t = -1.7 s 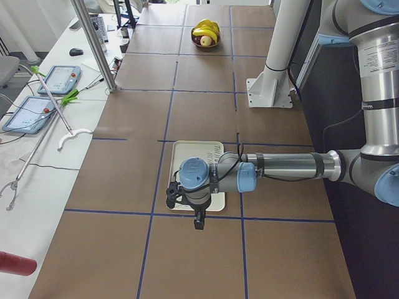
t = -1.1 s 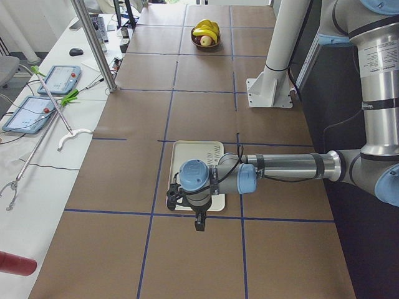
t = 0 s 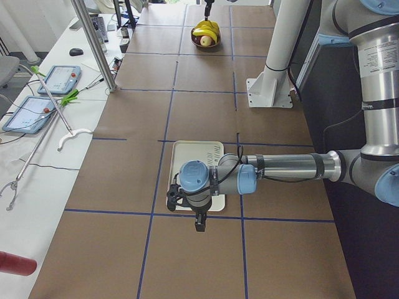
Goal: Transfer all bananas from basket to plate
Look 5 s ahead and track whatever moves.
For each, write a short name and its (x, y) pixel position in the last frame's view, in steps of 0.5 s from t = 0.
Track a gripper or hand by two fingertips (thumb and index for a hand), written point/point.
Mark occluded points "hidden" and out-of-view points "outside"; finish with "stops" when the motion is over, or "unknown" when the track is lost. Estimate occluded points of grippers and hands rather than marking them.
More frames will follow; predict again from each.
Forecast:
yellow banana: (205, 24) (205, 24) (205, 24) (204, 25) (200, 25) (197, 26) (198, 39) (198, 53) (199, 62) (200, 66) (202, 70)
robot's left gripper: (203, 225)/(205, 203) (203, 225)/(205, 202) (203, 225)/(205, 202) (203, 225)/(205, 202) (201, 222)/(204, 200) (187, 208)/(193, 186) (175, 189)/(182, 168) (178, 160)/(180, 141) (186, 127)/(182, 110) (192, 96)/(182, 83) (196, 82)/(185, 72)
robot's right gripper: (206, 19)/(208, 14) (206, 24)/(208, 19) (205, 26)/(207, 22) (206, 24)/(207, 21) (205, 19)/(205, 17) (201, 24)/(201, 23) (200, 37)/(200, 36) (202, 51)/(202, 50) (204, 61)/(204, 61) (204, 69)/(205, 69) (206, 70)/(206, 71)

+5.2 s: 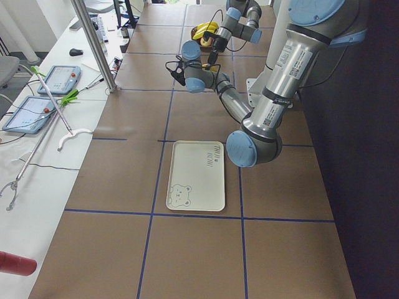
yellow banana: (202, 71) (201, 72) (200, 74) (197, 89) (194, 104) (191, 129) (188, 164) (188, 178) (188, 188) (189, 194) (189, 194)
robot's left gripper: (197, 81)/(186, 71) (202, 81)/(191, 71) (200, 80)/(194, 74) (198, 80)/(194, 76) (193, 94)/(189, 91) (192, 129)/(188, 125) (190, 166)/(187, 161) (184, 191)/(180, 185) (183, 200)/(177, 183) (181, 195)/(177, 176) (181, 194)/(177, 175)
robot's right gripper: (206, 70)/(207, 71) (207, 70)/(208, 71) (207, 70)/(208, 71) (208, 68)/(209, 70) (204, 64)/(206, 65) (201, 56)/(203, 51) (205, 51)/(205, 44) (206, 51)/(206, 44) (206, 49)/(206, 43) (212, 41)/(210, 34) (217, 31)/(214, 25)

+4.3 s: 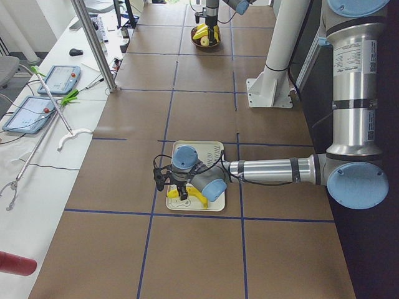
yellow banana: (206, 34) (206, 34) (206, 34) (206, 34) (206, 34) (206, 34) (205, 34) (204, 34) (204, 31) (202, 28) (197, 35)
robot's left gripper: (181, 195)/(176, 177) (181, 194)/(177, 175) (181, 194)/(177, 175) (181, 193)/(177, 175) (180, 193)/(177, 174) (180, 193)/(177, 174) (181, 193)/(178, 174) (182, 194)/(179, 175) (182, 194)/(179, 175) (181, 187)/(180, 168) (177, 170)/(179, 151)
robot's right gripper: (210, 45)/(209, 38) (216, 33)/(213, 27) (219, 31)/(215, 25) (217, 31)/(214, 27) (215, 33)/(213, 29) (212, 35)/(211, 32) (211, 37)/(210, 34) (210, 36)/(210, 35) (210, 32)/(209, 31) (208, 28)/(207, 28) (204, 39)/(203, 38)

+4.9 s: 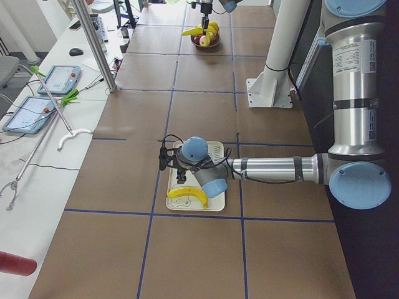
yellow banana: (197, 32) (198, 43) (198, 54) (199, 66) (199, 74) (200, 75) (201, 77) (198, 84) (195, 91) (192, 100) (189, 131)
human hand on the left: outside outside outside (13, 21)/(15, 26) (15, 20)/(17, 24) (27, 12)/(27, 16) (35, 6)/(35, 10) (28, 13)/(29, 17) (21, 19)/(22, 25) (15, 25)/(17, 31) (28, 19)/(30, 24)
human hand on the right: (87, 2)/(89, 4) (76, 4)/(79, 7) (66, 7)/(69, 10) (56, 9)/(59, 13) (52, 8)/(55, 12) (60, 4)/(63, 8) (66, 2)/(69, 4) (60, 3)/(63, 7) (54, 5)/(57, 9) (48, 7)/(51, 11) outside
robot's left gripper: (178, 176)/(179, 157) (175, 147)/(177, 129) (178, 117)/(179, 100) (190, 92)/(191, 76) (195, 82)/(195, 66) (198, 81)/(198, 66) (199, 77)/(198, 70) (198, 78)/(198, 71) (196, 90)/(196, 83) (187, 110)/(186, 104) (183, 138)/(181, 132)
robot's right gripper: (204, 35)/(203, 34) (204, 50)/(203, 50) (206, 62)/(205, 61) (207, 72)/(206, 71) (205, 79)/(205, 78) (207, 80)/(206, 80) (208, 80)/(207, 79) (209, 77)/(208, 77) (210, 66)/(210, 64) (207, 57)/(207, 52) (207, 49)/(206, 43)

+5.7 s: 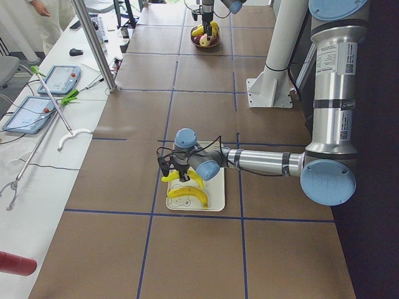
human hand on the left: (47, 11)/(49, 16) (51, 9)/(52, 13) (55, 8)/(55, 11) (58, 6)/(58, 9) (53, 6)/(54, 9) stops
robot's left gripper: (182, 179)/(179, 173) (183, 183)/(179, 174) (186, 173)/(182, 156) (186, 163)/(183, 146) stops
robot's right gripper: (208, 39)/(205, 33) (208, 39)/(205, 33) (209, 38)/(206, 31) (213, 27)/(208, 21) (214, 20)/(208, 14) (212, 23)/(207, 18) (212, 24)/(208, 19) (213, 25)/(210, 21) (213, 27)/(211, 24) (213, 28)/(211, 25) (211, 23)/(209, 21)

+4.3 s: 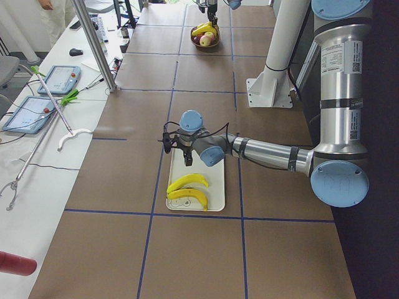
yellow banana: (208, 26) (205, 22) (202, 17) (199, 21) (195, 26) (197, 39) (201, 53) (204, 64) (207, 68) (210, 71) (212, 72)
human hand on the left: (51, 6)/(52, 10) (51, 6)/(52, 10) (51, 6)/(52, 10) (49, 6)/(50, 10) (47, 6)/(47, 11) (37, 10)/(38, 15) (25, 16)/(26, 21) (17, 19)/(19, 25) outside outside outside
human hand on the right: outside outside outside outside outside outside outside (49, 15)/(52, 20) (36, 31)/(39, 35) (25, 43)/(29, 47) (18, 48)/(21, 53)
robot's left gripper: (187, 163)/(184, 146) (187, 162)/(184, 145) (187, 162)/(185, 145) (186, 158)/(184, 141) (185, 145)/(185, 128) (186, 125)/(185, 108) (197, 99)/(194, 83) (203, 86)/(196, 71) (204, 82)/(197, 68) stops
robot's right gripper: (213, 28)/(211, 25) (213, 26)/(211, 24) (209, 18)/(207, 16) (206, 18)/(204, 16) (203, 25)/(201, 23) (202, 39)/(200, 39) (206, 57)/(205, 56) (208, 69)/(208, 68) (212, 72)/(211, 71) (215, 74)/(215, 74) (217, 75)/(216, 74)

